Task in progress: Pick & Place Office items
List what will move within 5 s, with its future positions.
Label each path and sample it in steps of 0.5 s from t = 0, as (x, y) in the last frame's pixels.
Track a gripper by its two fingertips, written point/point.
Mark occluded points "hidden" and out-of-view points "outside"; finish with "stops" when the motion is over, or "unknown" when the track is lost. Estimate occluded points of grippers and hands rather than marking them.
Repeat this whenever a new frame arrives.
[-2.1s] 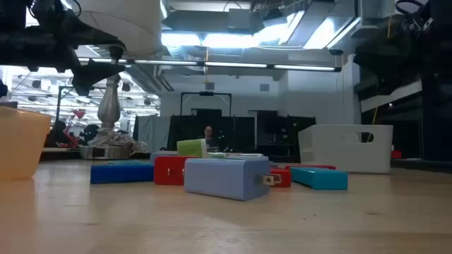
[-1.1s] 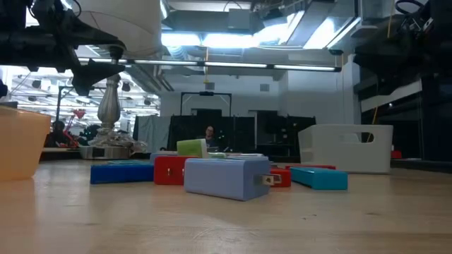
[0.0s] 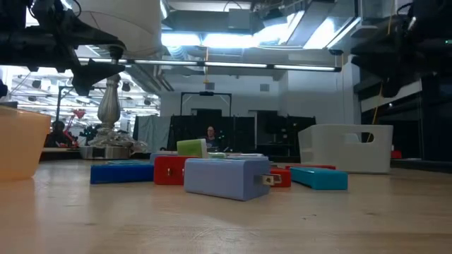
robot's left gripper: (125, 68)/(119, 42) (125, 69)/(122, 44) (123, 37)/(116, 7) (116, 33)/(112, 3) (113, 19)/outside (105, 15)/outside outside (158, 23)/(147, 14) (175, 50)/(167, 46) (171, 45)/(174, 38) (175, 92)/(152, 92)
robot's right gripper: (352, 51)/(350, 59) (356, 40)/(354, 50) outside outside outside outside outside outside outside (259, 26)/(260, 33) (246, 16)/(249, 24)

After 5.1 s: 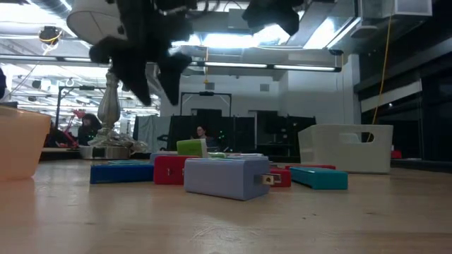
lavender charger block: (165, 158) (165, 158) (162, 158) (165, 117) (167, 76) (124, 3) hidden hidden hidden hidden hidden
robot's left gripper: (175, 108)/(149, 110) (180, 142)/(147, 146) (177, 169)/(140, 172) (165, 159)/(147, 158) (179, 80)/(173, 70) outside outside outside outside (76, 64)/(71, 28) (181, 97)/(176, 90)
robot's right gripper: (244, 14)/(247, 22) (243, 13)/(245, 21) (238, 12)/(241, 20) (229, 3)/(232, 10) outside outside outside outside outside stops

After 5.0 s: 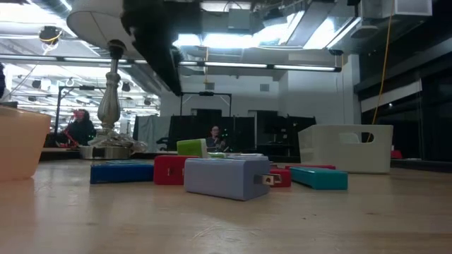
green and white box: (193, 152) (193, 152) (193, 152) (191, 152) (189, 152) (187, 152) (185, 136) (137, 83) hidden hidden hidden
robot's left gripper: (181, 97)/(176, 90) (197, 121)/(193, 110) (196, 148)/(196, 143) (197, 147)/(197, 144) (189, 152)/(186, 147) (183, 170)/(181, 167) (180, 159)/(181, 155) (172, 87)/(174, 78) outside outside (94, 79)/(105, 44)

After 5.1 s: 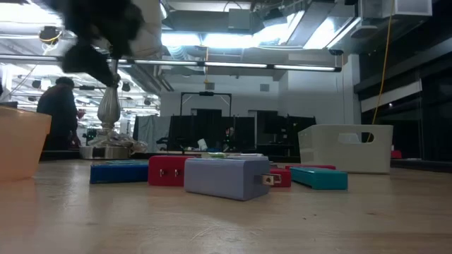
robot's left gripper: (117, 89)/(131, 61) (190, 125)/(206, 118) (206, 151)/(223, 150) (197, 171)/(212, 175) (211, 166)/(218, 165) (221, 63)/(226, 53) outside outside outside outside (151, 69)/(153, 56)

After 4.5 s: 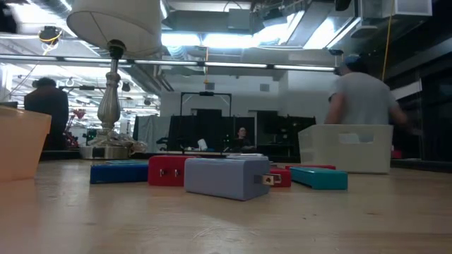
robot's left gripper: outside (151, 69)/(153, 56) (227, 96)/(232, 87) (249, 116)/(255, 111) (249, 119)/(251, 112) (240, 148)/(246, 142) (237, 162)/(243, 160) (239, 155)/(246, 150) (237, 154)/(246, 149) (235, 163)/(244, 159) (227, 176)/(237, 175)

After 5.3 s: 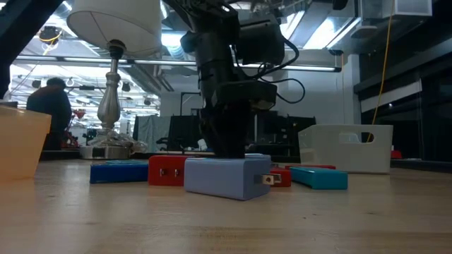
lavender charger block: (249, 166) (249, 133) (242, 35) hidden (16, 52) hidden hidden hidden hidden hidden hidden
robot's left gripper: (229, 176)/(237, 175) (232, 149)/(239, 141) (227, 31)/(232, 13) outside outside outside outside (132, 57)/(138, 29) (197, 105)/(216, 94) (221, 138)/(242, 134) (221, 151)/(244, 148)

